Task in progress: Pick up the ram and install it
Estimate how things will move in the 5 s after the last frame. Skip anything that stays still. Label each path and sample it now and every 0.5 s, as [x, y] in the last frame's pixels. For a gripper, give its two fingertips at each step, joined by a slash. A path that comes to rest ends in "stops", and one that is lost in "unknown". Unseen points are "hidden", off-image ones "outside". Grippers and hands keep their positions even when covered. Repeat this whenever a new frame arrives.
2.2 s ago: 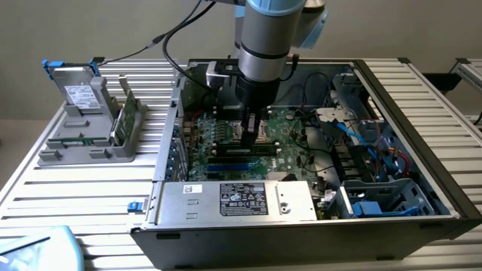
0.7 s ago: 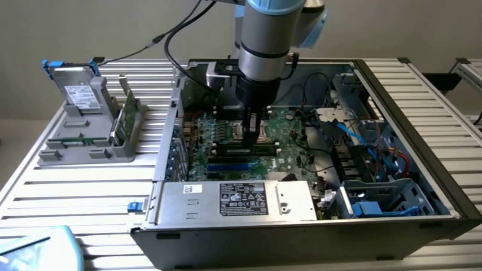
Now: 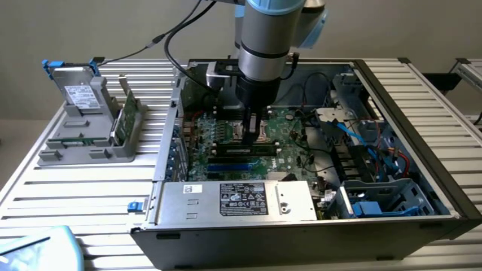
gripper: [247, 133]/[247, 144] [247, 135]/[247, 142] [247, 139]/[247, 139] [248, 139]/[248, 139] [253, 138]/[253, 139] [260, 138]/[260, 138] stops

